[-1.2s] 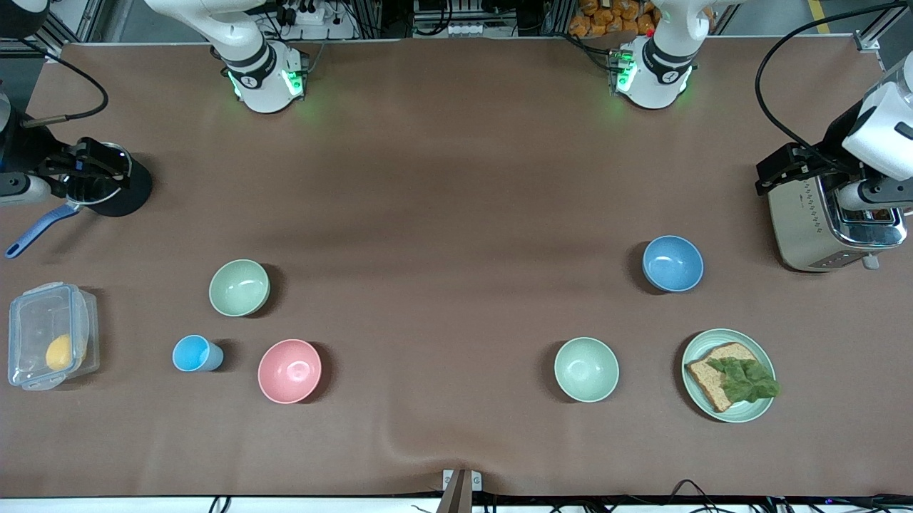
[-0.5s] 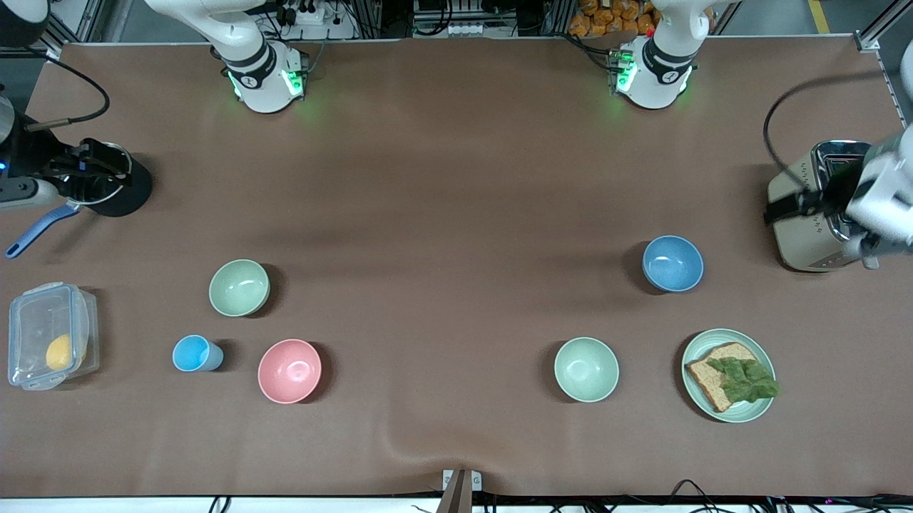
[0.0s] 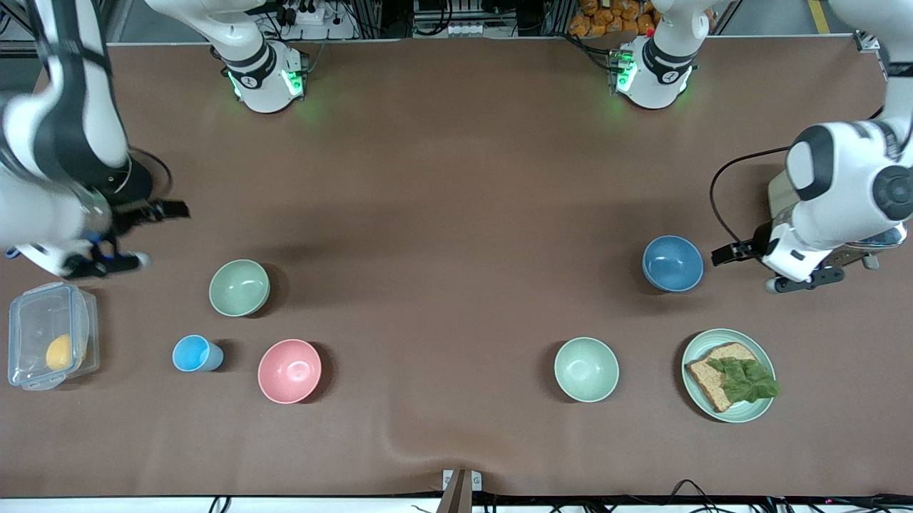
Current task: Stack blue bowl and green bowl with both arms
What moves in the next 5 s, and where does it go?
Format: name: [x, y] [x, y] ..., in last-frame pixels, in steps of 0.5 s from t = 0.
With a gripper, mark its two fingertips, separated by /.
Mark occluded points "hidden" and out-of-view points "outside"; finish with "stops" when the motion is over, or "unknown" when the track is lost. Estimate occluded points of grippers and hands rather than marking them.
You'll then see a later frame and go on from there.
green bowl: [238, 288] [238, 288] [238, 288] [247, 281] [267, 271] [329, 279] [404, 290] [434, 295] [447, 298] stops
blue bowl: [672, 264] [672, 264] [672, 264] [676, 281] [681, 285] [685, 281] [688, 275] [667, 274] [636, 275] [574, 284] [500, 296]
robot's left gripper: [717, 262]/[756, 254] [687, 273]/[721, 265] [691, 271]/[702, 269] [700, 277]/[702, 276] [704, 285]/[706, 285] [716, 279]/[719, 279] [719, 274]/[722, 274] [703, 274]/[705, 274] [692, 273]/[694, 273] [598, 270]/[600, 270] [522, 286]/[524, 285]
robot's right gripper: [139, 218]/[184, 211] [198, 263]/[234, 257] [212, 273]/[243, 269] [231, 273]/[241, 271] [247, 267]/[249, 267] [312, 268]/[316, 269] [382, 274]/[386, 276] [439, 278]/[443, 281] [440, 279]/[461, 292] [392, 277]/[420, 296] [371, 295]/[389, 325]

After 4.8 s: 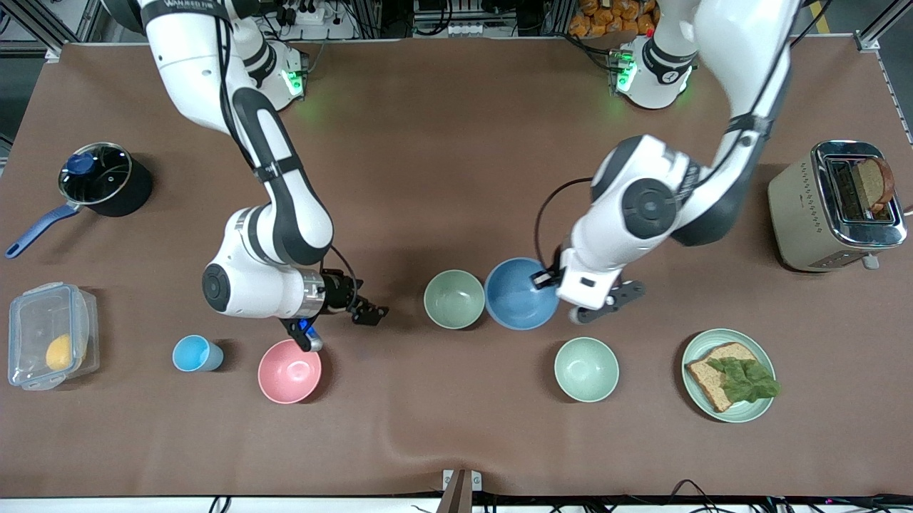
blue bowl: [521, 294] [473, 299] [460, 298] [452, 299] stops
robot's left gripper: [549, 282]/[551, 281] [497, 287]/[499, 286] [482, 288]/[484, 286] [475, 288]/[477, 287] [473, 289]/[477, 287] [464, 300]/[486, 286] [545, 306]/[585, 283] [685, 242]/[739, 225] [767, 204]/[828, 196] [767, 184]/[830, 181] [771, 181]/[835, 183]
robot's right gripper: [363, 285]/[387, 311] [388, 301]/[401, 333] [408, 300]/[419, 334] [409, 303]/[421, 336] [412, 302]/[423, 334] [411, 302]/[424, 334] [384, 298]/[404, 327] [338, 284]/[367, 308] [214, 236]/[251, 249] [129, 196]/[176, 201] [104, 191]/[155, 195]

